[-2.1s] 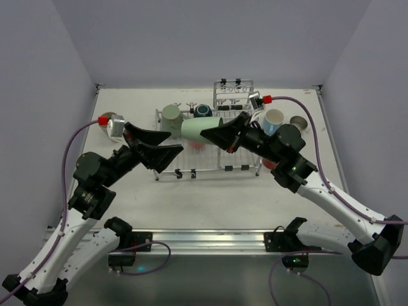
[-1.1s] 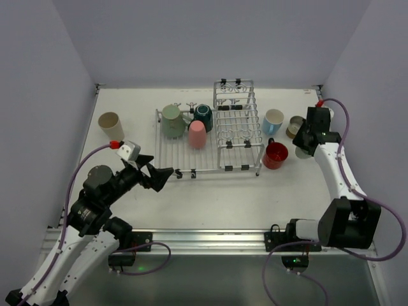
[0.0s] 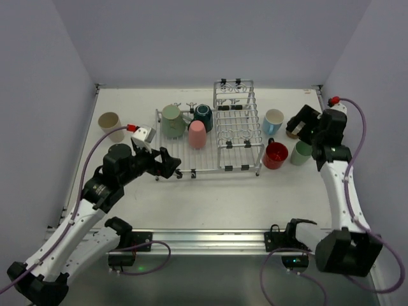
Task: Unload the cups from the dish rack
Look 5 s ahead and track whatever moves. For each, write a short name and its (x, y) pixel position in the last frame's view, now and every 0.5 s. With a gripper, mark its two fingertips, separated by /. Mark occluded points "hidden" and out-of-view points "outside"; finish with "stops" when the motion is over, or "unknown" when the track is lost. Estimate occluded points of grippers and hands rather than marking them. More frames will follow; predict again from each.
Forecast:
pink tumbler: (197, 135) (197, 135) (197, 135) (195, 137) (186, 130) (184, 139) (192, 142) (209, 157) hidden (243, 198) (243, 198)
robot's left gripper: (161, 153)/(180, 161) (180, 142)/(200, 144) (189, 123)/(209, 127) (191, 124)/(204, 127) (164, 109)/(178, 111) (168, 127)/(176, 132) (175, 133)/(181, 139) (151, 127)/(170, 136) (139, 142)/(162, 148) (152, 147)/(174, 153) (159, 146)/(181, 149)
robot's right gripper: (290, 122)/(309, 134) (274, 139)/(290, 142) (264, 153)/(277, 150) (262, 156)/(274, 152) (244, 160)/(250, 152) (206, 155)/(211, 145) (194, 143)/(195, 142) (204, 155)/(205, 154) (235, 198)/(237, 198) (234, 199)/(235, 198) (227, 202)/(236, 199)

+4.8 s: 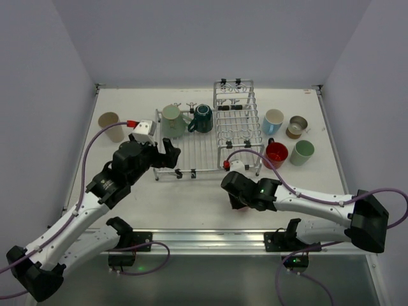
dark teal mug: (202, 119) (202, 119) (202, 119) (202, 119) (202, 119) (202, 119) (191, 105) (182, 111) (180, 127) (180, 139) (181, 149)
robot's left gripper: (158, 146)/(179, 150) (160, 134)/(182, 135) (182, 110)/(202, 117) (195, 110)/(213, 118) (196, 112)/(214, 120) (198, 112)/(211, 118) (182, 99)/(199, 104) (172, 100)/(189, 103) (165, 121)/(174, 127) (171, 135)/(173, 141) (168, 136)/(170, 145)
robot's right gripper: (231, 201)/(234, 200) (223, 199)/(242, 192) (230, 190)/(247, 184) (236, 188)/(251, 181) (236, 188)/(251, 181) (234, 188)/(250, 181) (222, 182)/(236, 173) (200, 168)/(213, 158) (185, 157)/(198, 142) (176, 159)/(183, 143) (175, 155)/(175, 153)

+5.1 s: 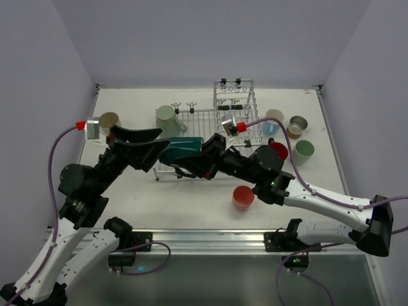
dark teal mug: (182, 154) (194, 189) (200, 202) stops
robot's left gripper: (160, 128)/(168, 138) (124, 136)/(148, 138) (119, 152)/(144, 151) (121, 152)/(146, 151) (131, 147)/(155, 148) (148, 131)/(172, 131) (153, 118)/(176, 116) (156, 117)/(177, 115) (157, 114)/(178, 112) (158, 113)/(178, 111) (160, 111)/(177, 110)
robot's right gripper: (175, 159)/(176, 157) (177, 195)/(179, 193) (191, 211)/(193, 209) (192, 213)/(194, 211) (184, 214)/(197, 198) (190, 205)/(203, 184) (195, 207)/(207, 184) (192, 211)/(202, 188) (190, 215)/(199, 191) (189, 220)/(196, 196) (188, 220)/(195, 197)

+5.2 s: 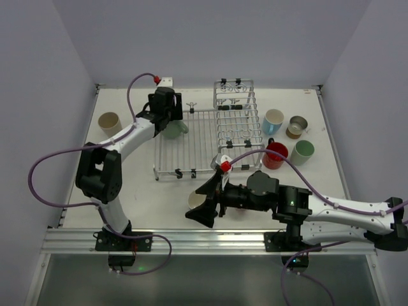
large pale green mug: (171, 122) (169, 114) (167, 108) (168, 108) (171, 111) (176, 121) (196, 132) (252, 158) (285, 177) (284, 179) (279, 179)
robot's left gripper: (161, 111)/(178, 110) (154, 98)/(172, 97) (149, 99)/(167, 97) (146, 96)/(162, 95) (152, 98)/(165, 100) (156, 107)/(165, 111) (142, 108)/(157, 116) (134, 133)/(155, 141) (136, 150)/(157, 157) (137, 153)/(158, 161) (137, 153)/(158, 162)
robot's right gripper: (186, 214)/(195, 193) (180, 195)/(192, 179) (180, 157)/(192, 148) (186, 123)/(198, 123) (177, 118)/(185, 120) (175, 118)/(175, 116) (181, 130)/(181, 129) (251, 155)/(252, 154) (276, 173)/(278, 174) (273, 178)/(274, 178) (269, 178)/(271, 179)

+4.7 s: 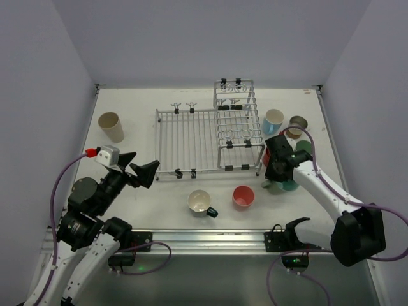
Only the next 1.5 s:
robot's left gripper: (137, 153)/(158, 161) (137, 153)/(158, 162) (137, 153)/(158, 161) (131, 145)/(154, 152)
robot's right gripper: (270, 178)/(272, 178) (264, 176)/(275, 179) (266, 159)/(286, 166) (299, 157)/(318, 155)

